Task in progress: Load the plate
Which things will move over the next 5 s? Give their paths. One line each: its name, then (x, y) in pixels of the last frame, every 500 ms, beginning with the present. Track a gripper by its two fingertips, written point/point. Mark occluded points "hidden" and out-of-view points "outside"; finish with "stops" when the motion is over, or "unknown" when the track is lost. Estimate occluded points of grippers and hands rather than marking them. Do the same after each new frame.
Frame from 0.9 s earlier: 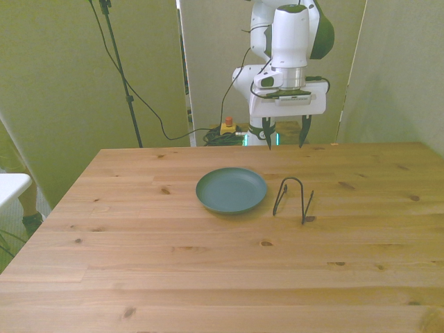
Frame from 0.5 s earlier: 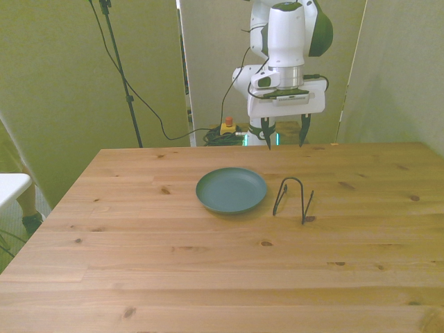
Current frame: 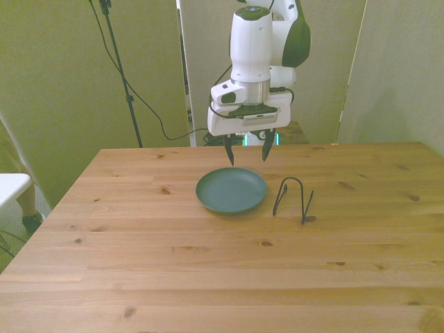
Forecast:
teal plate: (231, 190) (231, 190) (231, 190) (231, 190) (231, 190) (231, 190) (234, 188) (238, 184) (239, 168) (241, 152) (254, 150)
robot gripper: (233, 166)/(264, 161) (223, 174)/(253, 168) (210, 192)/(238, 179) (197, 209)/(223, 190) (205, 215)/(228, 193) (214, 219)/(235, 194) (219, 213)/(236, 192) (223, 205)/(228, 199) (223, 181)/(227, 176) (223, 158)/(226, 153) (232, 147)/(235, 143)

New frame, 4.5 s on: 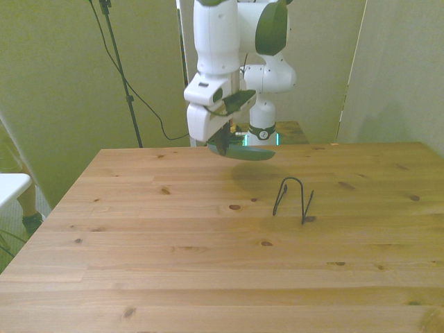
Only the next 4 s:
teal plate: (241, 151) (256, 150) (271, 148) (280, 152) (289, 156) (298, 161) (304, 170) (306, 176) (307, 177)
robot gripper: (223, 155)/(225, 151) (233, 146)/(236, 142) (243, 136)/(247, 133) (255, 136)/(258, 134) (266, 136)/(270, 134) (277, 138)/(281, 136) (284, 147)/(287, 145) (286, 155)/(289, 152) (284, 157)/(288, 154)

